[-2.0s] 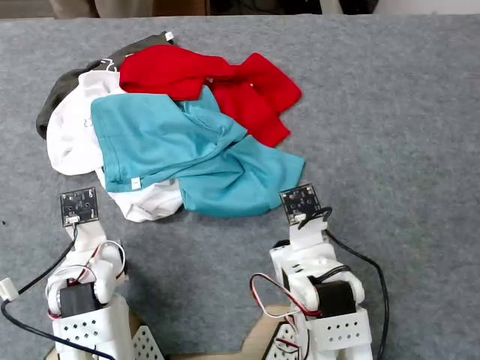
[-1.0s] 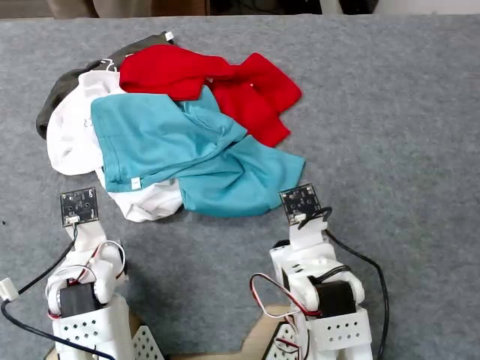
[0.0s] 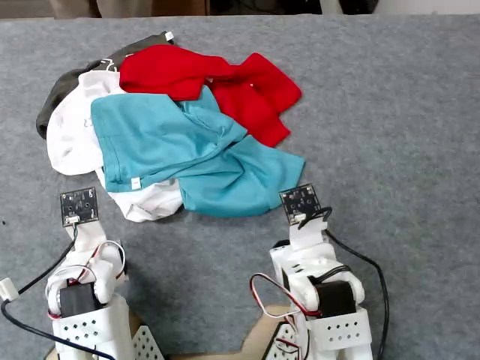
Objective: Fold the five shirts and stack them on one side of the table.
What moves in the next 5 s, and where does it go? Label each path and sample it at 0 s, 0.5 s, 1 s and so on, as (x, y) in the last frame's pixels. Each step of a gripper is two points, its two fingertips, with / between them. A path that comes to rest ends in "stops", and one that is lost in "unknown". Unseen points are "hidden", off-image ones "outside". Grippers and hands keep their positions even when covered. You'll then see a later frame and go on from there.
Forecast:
teal shirt: (191, 152) (191, 152) (191, 152) (191, 152) (191, 152) (191, 152) (191, 152) (191, 152) (191, 152) (191, 151) (214, 132)
left gripper: (103, 254)/(109, 253) (103, 254)/(109, 253) (103, 254)/(109, 253) (85, 215)/(91, 213) (67, 176)/(73, 174) (25, 142)/(42, 134) (53, 168)/(87, 140) (91, 187)/(125, 150) (101, 186)/(133, 150) (105, 184)/(136, 149) (105, 184)/(136, 149)
right gripper: (289, 245)/(295, 243) (289, 245)/(295, 243) (289, 245)/(295, 243) (285, 243)/(297, 242) (281, 242)/(298, 242) (287, 231)/(313, 230) (290, 202)/(326, 199) (274, 163)/(310, 156) (225, 139)/(254, 126) (208, 133)/(222, 125) (249, 105)/(255, 103)

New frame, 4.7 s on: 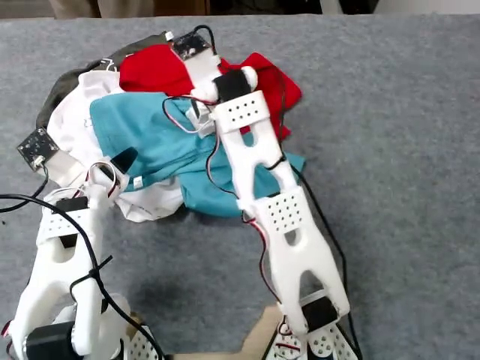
teal shirt: (191, 151) (229, 119) (350, 107) (340, 128) (330, 133) stops
red shirt: (217, 105) (217, 105) (217, 105) (217, 105) (216, 104) (215, 103) (213, 102) (116, 127) (40, 157) (36, 150) (49, 135)
white printed shirt: (124, 146) (124, 146) (124, 146) (124, 146) (124, 144) (123, 142) (123, 139) (57, 184) (4, 231) (7, 221) (14, 203)
dark grey shirt: (109, 88) (109, 88) (109, 88) (109, 88) (108, 88) (108, 88) (107, 87) (67, 88) (14, 94) (8, 91) (13, 85)
left gripper: (105, 184)/(136, 149) (105, 184)/(136, 149) (105, 184)/(136, 149) (108, 176)/(141, 146) (119, 156)/(145, 135) (131, 133)/(148, 124) (144, 111)/(151, 112) (99, 114)/(107, 114) outside outside outside
right gripper: (212, 129)/(218, 126) (273, 89)/(279, 88) (390, 67)/(397, 69) (351, 100)/(357, 101) (335, 110)/(341, 111) (335, 112)/(341, 113) stops

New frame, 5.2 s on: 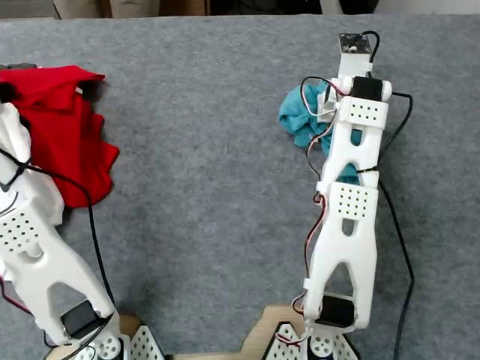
teal shirt: (329, 132) (324, 129) (314, 131) (278, 157) (250, 180) (258, 179) (270, 172) (271, 169) (268, 165) (266, 161) (266, 161)
left gripper: outside outside (45, 137)/(87, 125) (64, 180)/(102, 167) (85, 214)/(121, 202) (123, 217)/(160, 211) (163, 214)/(186, 215) (169, 196)/(180, 193) (135, 175)/(160, 164) (101, 154)/(140, 135) (102, 159)/(134, 136)
right gripper: (336, 114)/(342, 115) (324, 105)/(330, 105) (311, 99)/(317, 98) (289, 106)/(296, 103) (278, 113)/(286, 109) (316, 129)/(322, 127) (342, 142)/(348, 141) (340, 142)/(349, 140) (332, 143)/(351, 140) (324, 145)/(353, 139) (312, 149)/(349, 140)

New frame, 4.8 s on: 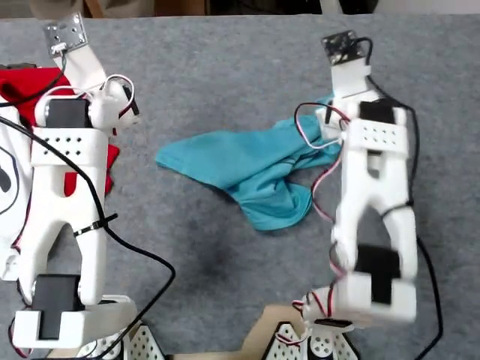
teal shirt: (266, 161) (266, 161) (266, 161) (281, 170) (296, 179) (311, 187) (335, 180) (347, 176) (339, 182) (332, 192) (338, 192)
left gripper: (101, 150)/(137, 128) (103, 173)/(129, 148) (109, 177)/(135, 155) (110, 177)/(136, 155) (110, 177)/(137, 155) (111, 177)/(138, 156) (113, 176)/(140, 154) (115, 174)/(143, 151) (142, 176)/(174, 166) (193, 185)/(224, 193) (225, 198)/(244, 204)
right gripper: (323, 137)/(359, 130) (296, 169)/(334, 155) (294, 196)/(327, 184) (319, 179)/(344, 169) (344, 161)/(360, 155) (369, 144)/(377, 141) (436, 73)/(441, 73) (460, 29)/(469, 29) (423, 61)/(436, 61) (404, 120)/(412, 122) (412, 138)/(419, 140)

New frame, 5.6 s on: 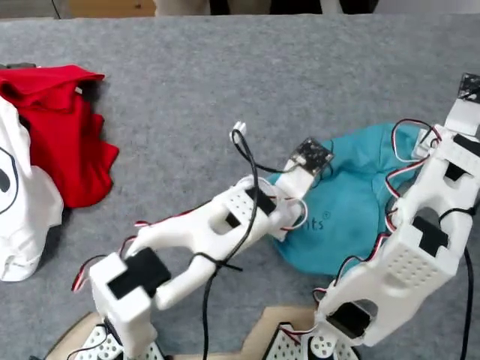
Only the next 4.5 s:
teal shirt: (345, 193) (334, 191) (319, 191) (319, 191) (323, 192) stops
left gripper: (264, 214)/(269, 218) (247, 202)/(253, 205) (180, 154)/(212, 156) (221, 176)/(253, 191) (281, 238)/(301, 263) (283, 237)/(303, 263) (283, 239)/(304, 264) (283, 240)/(305, 264) (289, 248)/(308, 271) (292, 254)/(311, 276)
right gripper: (421, 159)/(427, 163) (421, 159)/(427, 163) (421, 159)/(427, 163) (424, 159)/(429, 162) (446, 166)/(451, 169) (446, 166)/(451, 169) (444, 164)/(449, 166) stops

